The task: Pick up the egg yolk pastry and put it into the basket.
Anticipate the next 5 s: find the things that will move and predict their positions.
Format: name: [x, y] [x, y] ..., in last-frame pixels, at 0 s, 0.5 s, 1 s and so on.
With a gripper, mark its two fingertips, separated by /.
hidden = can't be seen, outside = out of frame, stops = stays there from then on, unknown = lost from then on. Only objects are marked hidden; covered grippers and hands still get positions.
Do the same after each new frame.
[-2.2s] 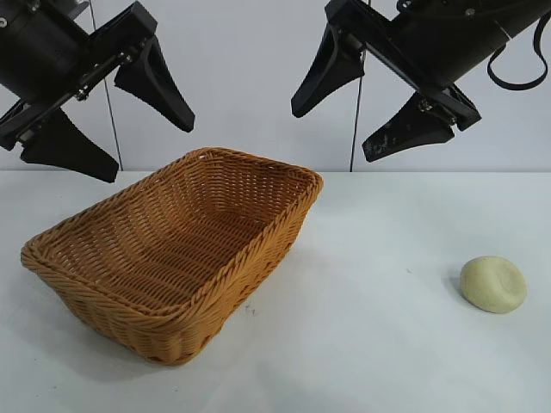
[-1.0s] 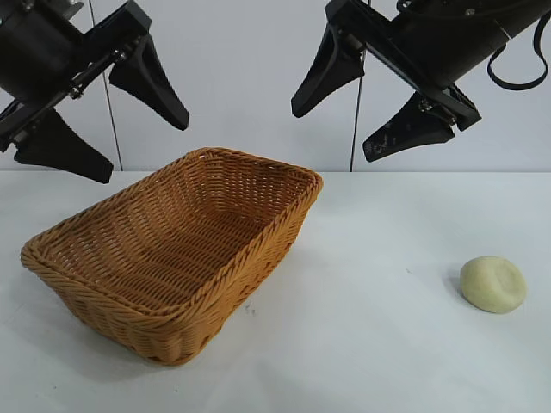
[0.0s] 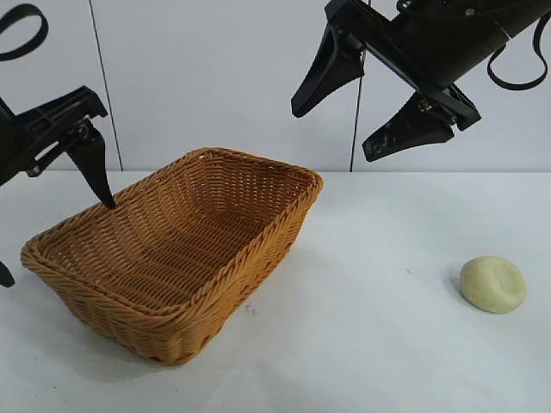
wicker basket: [172, 253] [172, 253] [182, 249] [198, 225] [221, 223] [241, 242] [230, 251] [229, 254] stops
robot's left gripper: [21, 274]/[95, 223] [47, 349]/[113, 301] [89, 335]/[102, 324] [65, 260]/[78, 253] [109, 232]/[121, 230] [121, 235]/[132, 233] [116, 269]/[127, 267] [100, 265]/[153, 254] [61, 162]/[117, 163] outside/[37, 154] outside

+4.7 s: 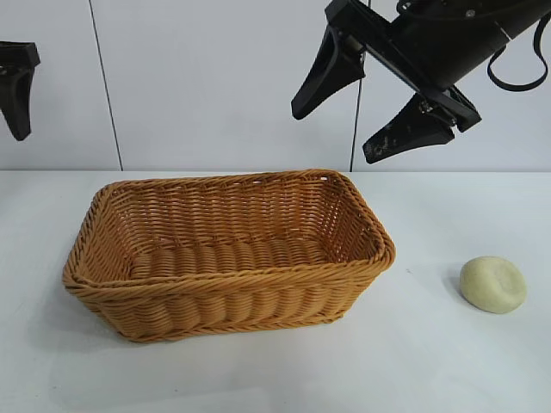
egg yolk pastry: [492, 285] [492, 285] [492, 285] [492, 285] [492, 285] [493, 283] [494, 282] [478, 169] [375, 160] [264, 209] [225, 258]
robot's left gripper: outside/[13, 143] outside outside stops
robot's right gripper: [314, 130]/[358, 158] [314, 130]/[358, 158] [314, 130]/[358, 158] [331, 139]/[377, 160] [470, 159]/[526, 159] [476, 264]/[529, 265] [498, 298]/[509, 298] [483, 182]/[487, 182] [348, 145]/[351, 145] [226, 190]/[229, 189] [215, 244]/[256, 233]

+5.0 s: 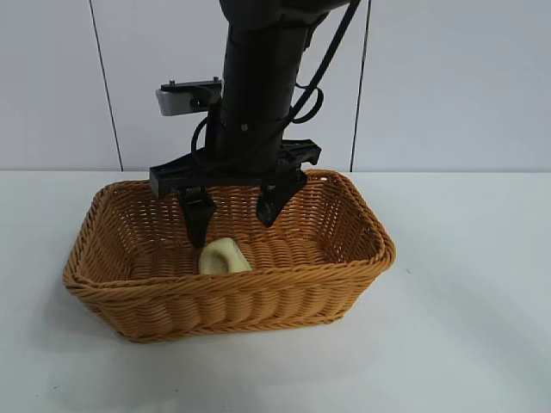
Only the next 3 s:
robot's right gripper: [215, 240]/[257, 228] [294, 156]/[338, 151] [459, 139]/[505, 138] [512, 168]/outside outside outside outside

